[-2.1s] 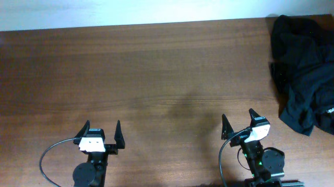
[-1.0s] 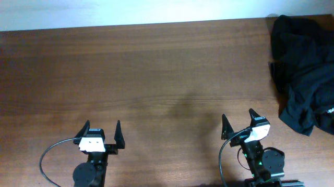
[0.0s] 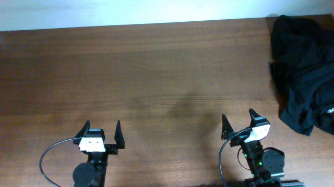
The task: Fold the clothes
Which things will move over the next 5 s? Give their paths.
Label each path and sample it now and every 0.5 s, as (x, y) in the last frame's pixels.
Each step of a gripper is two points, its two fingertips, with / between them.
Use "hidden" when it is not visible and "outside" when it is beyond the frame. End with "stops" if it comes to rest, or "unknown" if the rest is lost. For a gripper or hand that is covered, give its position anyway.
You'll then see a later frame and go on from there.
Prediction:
dark T-shirt: (308, 83) (308, 83) (308, 83) (308, 83) (308, 83) (308, 83) (308, 83) (308, 83) (305, 83) (289, 80) (273, 76)
robot's right gripper: (225, 115)/(250, 110) (225, 115)/(250, 110) (232, 112)/(258, 107) (245, 76)/(278, 75) (288, 60)/(317, 73) (328, 88)/outside outside outside outside outside (309, 44)/(309, 44)

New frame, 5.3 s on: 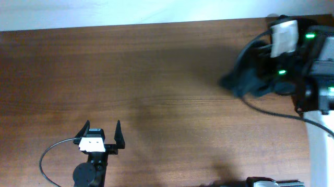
dark T-shirt: (262, 74) (235, 83) (215, 90) (205, 91) (203, 87) (202, 85) (202, 85) (202, 85) (202, 85) (190, 83) (184, 83)
robot's left gripper: (88, 123)/(116, 123) (88, 123)/(116, 123) (90, 120)/(118, 121) (111, 130)/(136, 140) (128, 121)/(152, 130) (163, 110)/(188, 126) (178, 95)/(191, 101) (177, 91)/(177, 91) (158, 82)/(158, 82) (139, 75)/(139, 75) (134, 68)/(134, 68)
robot's right gripper: (245, 52)/(245, 52) (188, 74)/(188, 74) (184, 73)/(184, 73) (182, 62)/(182, 62) (181, 55)/(181, 55) (181, 53)/(181, 53) (181, 53)/(181, 53) (181, 53)/(181, 53) (184, 52)/(184, 52) (188, 49)/(191, 48) (191, 51)/(204, 45)

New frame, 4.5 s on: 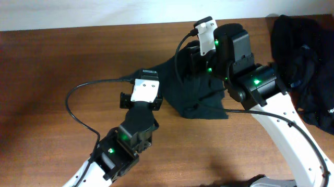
dark T-shirt: (189, 83) (184, 83) (171, 89) (153, 95) (149, 90) (142, 89) (141, 89) (139, 89) (139, 89) (139, 89) (143, 88)
robot's left gripper: (138, 74)/(138, 74) (134, 68)/(134, 68) (131, 63)/(131, 63) (133, 59)/(133, 59) (125, 52)/(125, 52) (116, 49)/(116, 49) (110, 47)/(110, 47) (110, 47)/(110, 47) (110, 47)/(110, 47) (110, 47)/(110, 47) (113, 48)/(113, 48)
robot's right gripper: (188, 49)/(192, 47) (191, 52)/(204, 45) (195, 58)/(213, 49) (204, 85)/(221, 77) (199, 103)/(212, 96) (182, 121)/(193, 112) (165, 128)/(178, 117) (158, 124)/(173, 116) (158, 116)/(171, 110) (169, 105)/(170, 105) (185, 87)/(185, 87)

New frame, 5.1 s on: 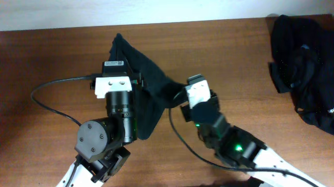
dark T-shirt: (145, 87) (160, 86) (175, 86) (226, 84) (256, 64) (257, 67) (253, 75) (249, 84) (225, 89) (209, 96) (209, 96)
robot's left gripper: (113, 48)/(113, 48) (115, 48)/(115, 48) (147, 43)/(147, 43) (201, 17)/(201, 17) outside outside (221, 9)/(221, 9) (196, 33)/(196, 33) (168, 44)/(168, 44) (149, 53)/(156, 56) (155, 55)/(156, 55)
robot's right gripper: (192, 84)/(192, 84) (227, 70)/(228, 70) (255, 64)/(255, 64) (306, 52)/(306, 52) outside outside outside (285, 81)/(285, 81) (235, 98)/(235, 98) (181, 121)/(191, 119) (179, 108)/(196, 105)

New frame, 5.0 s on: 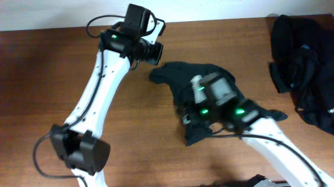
dark T-shirt: (209, 96) (209, 96) (209, 96) (209, 96) (208, 97) (206, 100) (204, 101) (203, 102) stops
robot's left gripper: (155, 55)/(156, 55) (185, 101)/(185, 101) (200, 129)/(200, 129) (193, 130)/(193, 130) (188, 134)/(188, 134) (171, 144)/(171, 144) (161, 146)/(161, 146) (160, 146)/(160, 146) (161, 132)/(161, 132) (173, 140)/(173, 140) (161, 143)/(161, 143)
robot's right gripper: (179, 108)/(196, 105) (227, 94)/(241, 95) (233, 94)/(246, 96) (233, 94)/(246, 96) (233, 92)/(246, 94) (231, 84)/(240, 85) (225, 73)/(227, 73) (219, 77)/(220, 77) (225, 66)/(226, 66) (234, 70)/(234, 70) (235, 71)/(235, 71)

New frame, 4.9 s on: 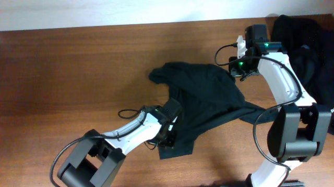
dark T-shirt: (202, 103) (199, 103) (197, 103) (197, 103) (197, 103) (197, 103) (197, 103) (197, 99) (197, 95) stops
robot's left gripper: (164, 143)/(164, 143) (147, 138)/(147, 138) (141, 129)/(141, 129) (165, 134)/(165, 134) (164, 137)/(164, 137) (157, 139)/(157, 139) (156, 138)/(156, 138) (156, 138)/(156, 138) (156, 138)/(156, 138) (156, 138)/(156, 138) (156, 134)/(156, 134)
robot's right gripper: (235, 71)/(235, 71) (235, 72)/(235, 72) (234, 72)/(234, 72) (232, 72)/(233, 72) (225, 76)/(225, 76) (227, 76)/(227, 76) (229, 78)/(230, 78) (236, 67)/(236, 67) (236, 56)/(236, 56) (233, 53)/(243, 51) (227, 74)/(232, 74)

